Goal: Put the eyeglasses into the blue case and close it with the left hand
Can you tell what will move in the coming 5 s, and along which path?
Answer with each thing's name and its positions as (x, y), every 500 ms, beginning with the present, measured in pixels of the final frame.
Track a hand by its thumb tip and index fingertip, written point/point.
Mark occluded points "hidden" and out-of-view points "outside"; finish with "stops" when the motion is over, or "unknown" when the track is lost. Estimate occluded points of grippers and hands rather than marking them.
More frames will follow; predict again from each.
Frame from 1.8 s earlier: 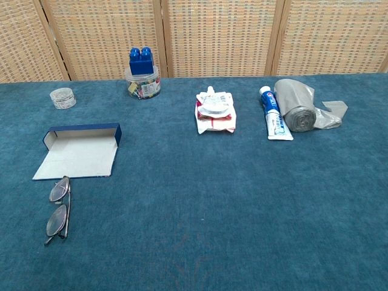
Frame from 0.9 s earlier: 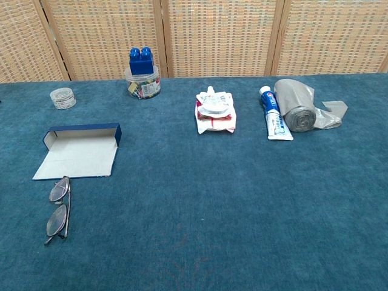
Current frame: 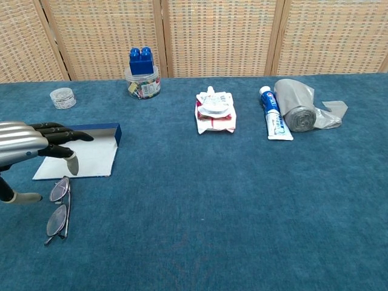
wire-rimmed eyeglasses: (59, 209) (59, 209) (59, 209) (55, 210) (53, 209) (48, 167) (61, 150) (76, 140) (82, 140) stops
left robot hand: (42, 198)/(75, 175) (47, 205)/(75, 188) (52, 208)/(71, 198) (52, 205)/(59, 201) (50, 202)/(53, 200) (44, 162)/(45, 160) (57, 145)/(59, 143) (73, 136)/(74, 134) (78, 136)/(82, 132) (75, 134)/(91, 101) (48, 146)/(67, 90)

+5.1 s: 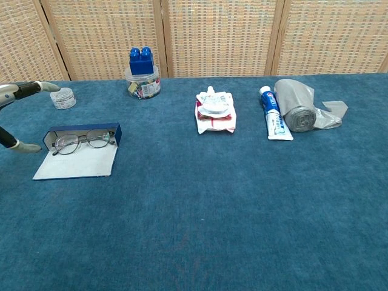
wire-rimmed eyeglasses: (84, 141) (84, 141) (84, 141) (84, 141) (84, 141) (84, 138) (84, 133) (82, 137) (76, 145) (64, 153) (59, 162)
blue glasses case: (79, 150) (79, 150) (79, 150) (79, 150) (79, 150) (79, 146) (80, 138) (79, 138) (71, 143) (57, 149) (55, 158)
left robot hand: (41, 149)/(60, 89) (53, 173)/(72, 122) (60, 178)/(75, 144) (63, 179)/(76, 148) (66, 180)/(77, 153) (65, 172)/(76, 154) (61, 155)/(74, 148) (61, 145)/(70, 140) (56, 140)/(60, 137) (38, 142)/(43, 137) (39, 149)/(44, 145)

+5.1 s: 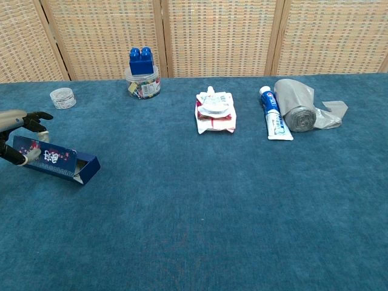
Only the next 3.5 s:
left robot hand: (40, 150)/(45, 146) (51, 147)/(57, 145) (48, 144)/(60, 110) (36, 165)/(62, 114) (52, 174)/(78, 128) (54, 172)/(75, 142) (49, 169)/(71, 135) outside

